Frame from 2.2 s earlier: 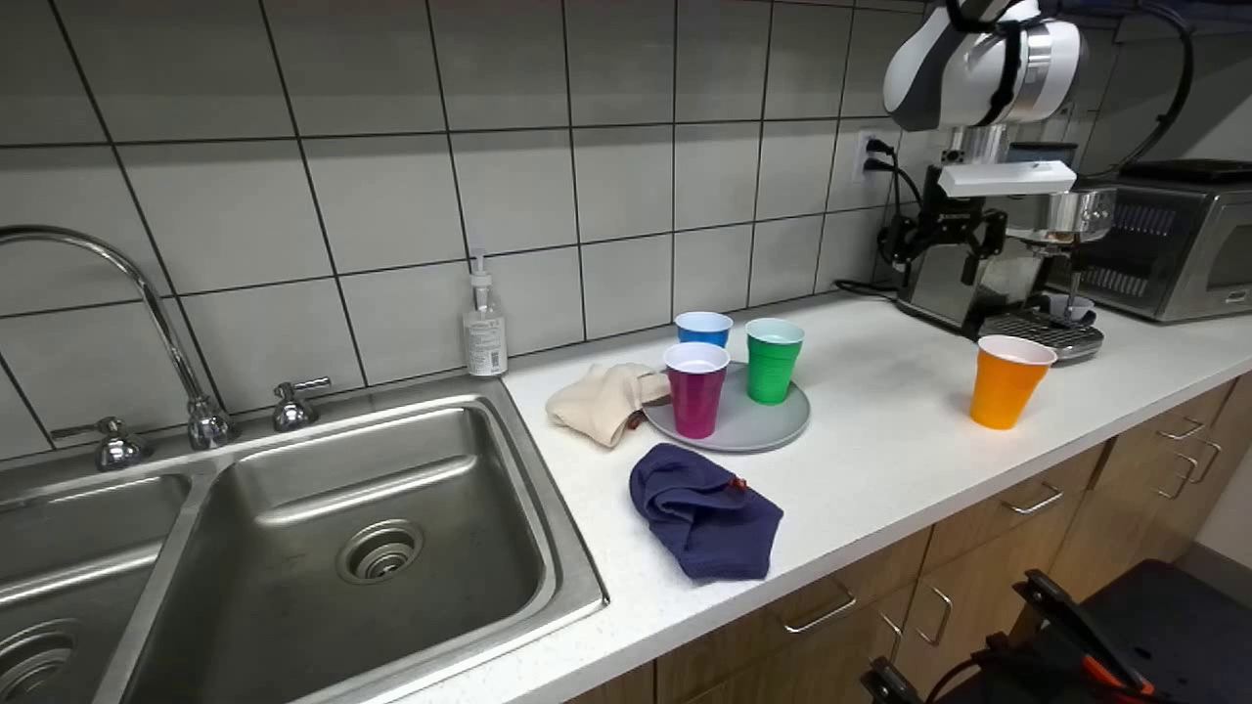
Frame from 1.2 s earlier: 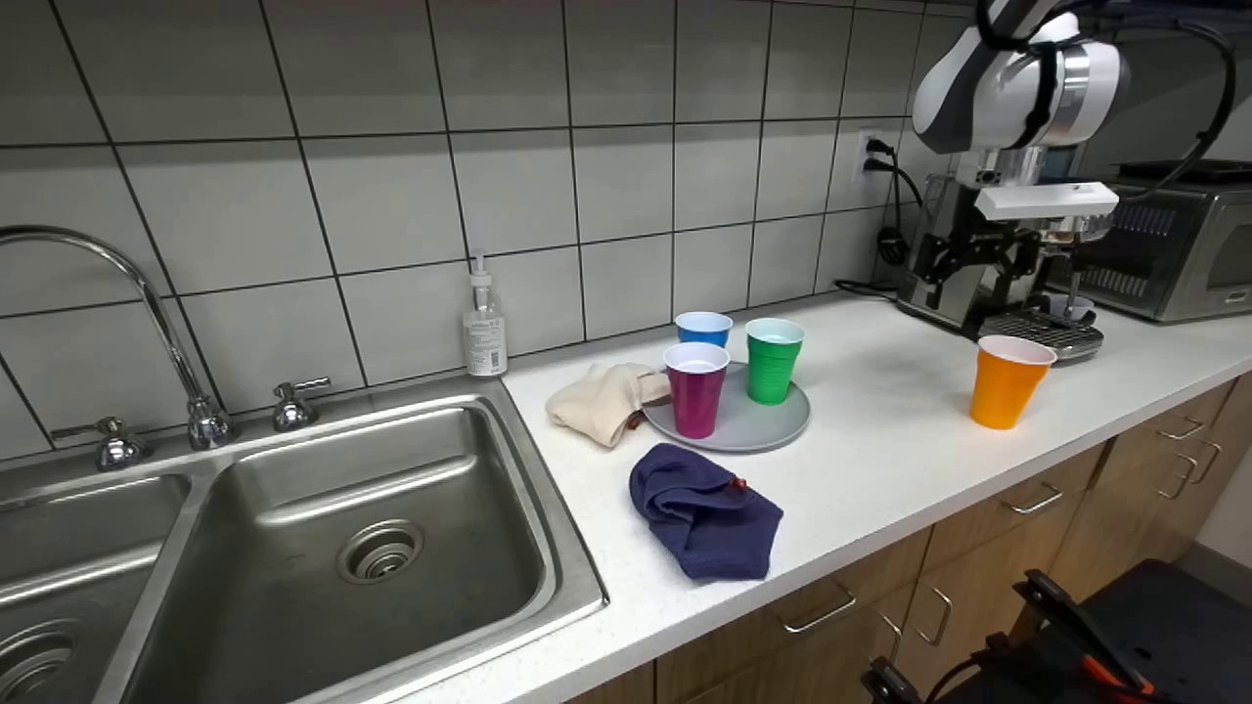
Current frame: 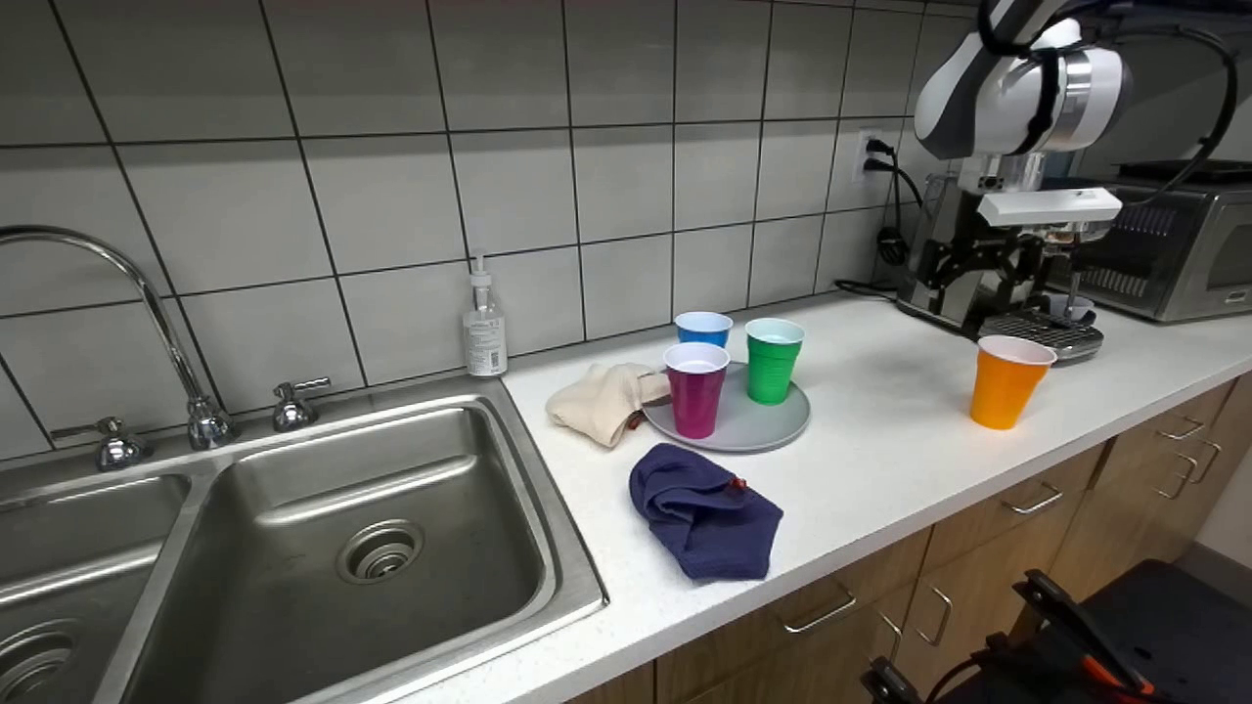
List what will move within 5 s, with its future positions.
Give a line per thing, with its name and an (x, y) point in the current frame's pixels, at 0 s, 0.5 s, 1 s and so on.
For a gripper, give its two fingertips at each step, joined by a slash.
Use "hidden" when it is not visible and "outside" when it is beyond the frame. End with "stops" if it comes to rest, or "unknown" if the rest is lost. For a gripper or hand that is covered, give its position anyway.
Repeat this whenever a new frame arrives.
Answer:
orange plastic cup: (1009, 381) (1009, 381) (1009, 381) (1009, 381) (1006, 381) (1001, 381) (993, 371) (973, 353) (950, 349) (929, 356) (909, 370)
gripper: (998, 309)/(939, 314) (997, 323)/(939, 329) (997, 337)/(939, 343) (1003, 350)/(945, 356) (990, 358)/(959, 362) (979, 359)/(975, 359) (979, 351)/(976, 351) (962, 327)/(959, 327) (941, 327)/(939, 328) (924, 333)/(922, 334) (909, 345)/(907, 347)

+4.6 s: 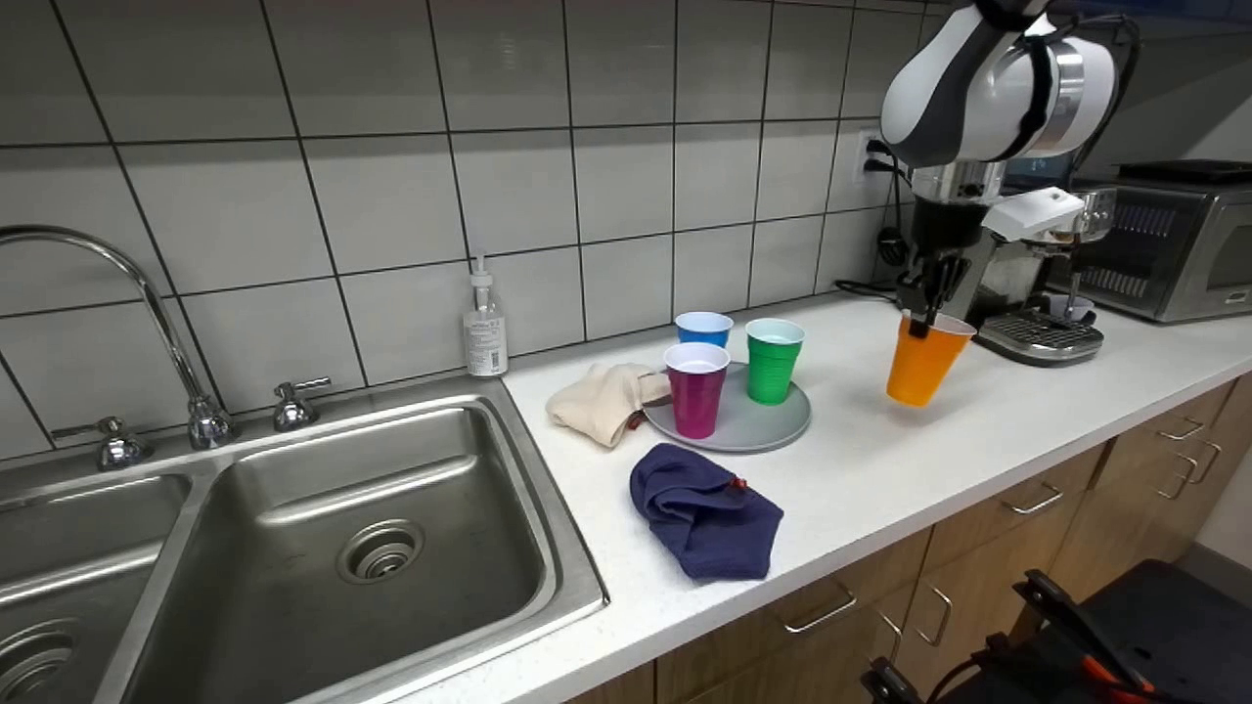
orange plastic cup: (925, 358) (904, 372) (878, 377) (857, 375) (837, 374) (821, 377) (807, 378) (793, 379) (789, 383) stops
gripper: (921, 334)/(920, 335) (904, 349)/(903, 350) (880, 355)/(879, 357) (863, 352)/(862, 354) (849, 357)/(849, 359) (835, 360)/(835, 363) (819, 361)/(819, 363) (809, 367)/(810, 370) (807, 372)/(808, 374) stops

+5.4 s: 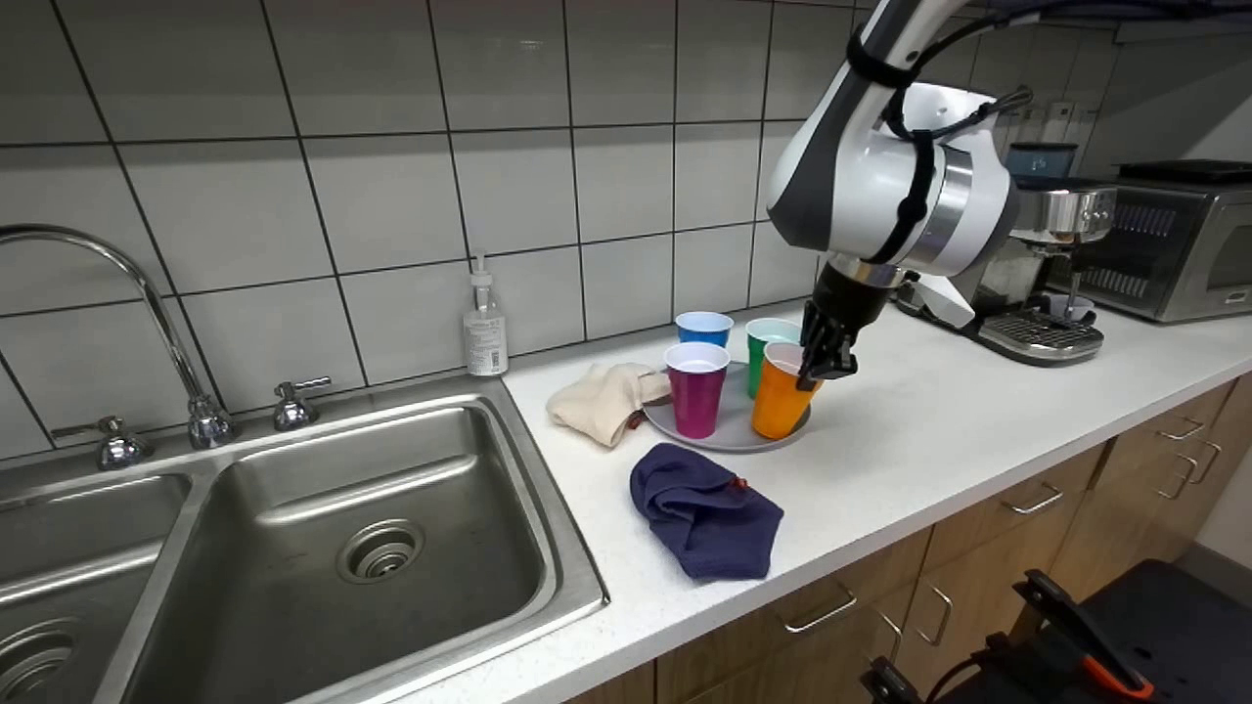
gripper: (803, 385)/(804, 388) (797, 384)/(798, 386) (789, 385)/(790, 387) (781, 380)/(782, 383) (776, 376)/(777, 379) (777, 375)/(778, 377) (786, 378)/(787, 380) (787, 378)/(788, 380) (779, 370)/(789, 386) (774, 352)/(799, 392) (801, 341)/(825, 382)

